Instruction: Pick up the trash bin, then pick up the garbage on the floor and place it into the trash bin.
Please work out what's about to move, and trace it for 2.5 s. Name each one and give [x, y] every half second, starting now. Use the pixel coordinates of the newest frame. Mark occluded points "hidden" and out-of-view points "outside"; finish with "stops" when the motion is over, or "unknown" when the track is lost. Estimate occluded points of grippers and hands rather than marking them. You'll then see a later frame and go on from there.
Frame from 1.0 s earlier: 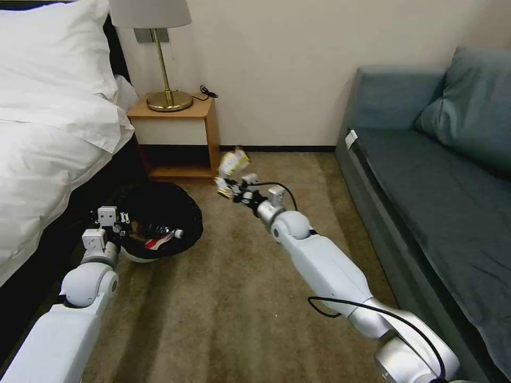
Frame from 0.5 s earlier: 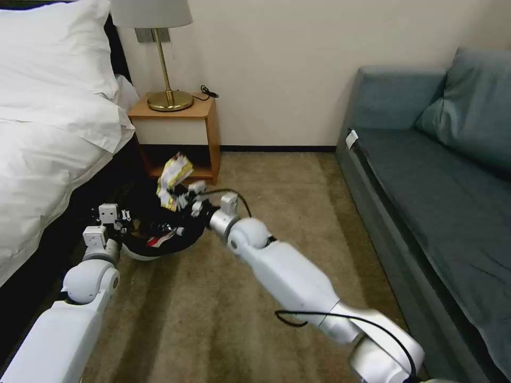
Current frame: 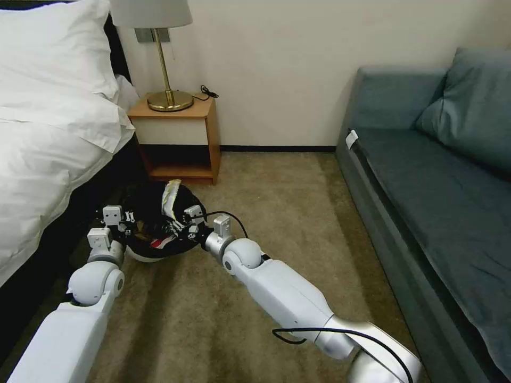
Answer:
white trash bin with black liner: [161, 221] [159, 221] [157, 222] [154, 223] [151, 229] [149, 234]
yellow and white snack wrapper: [172, 204] [171, 211] [169, 217] [166, 224] [162, 230] [159, 234]
robot's left gripper: [127, 209] [128, 210] [122, 211] [120, 234] [119, 248] [118, 247]
robot's right gripper: [171, 217] [178, 213] [214, 172] [248, 166] [250, 176] [251, 184]

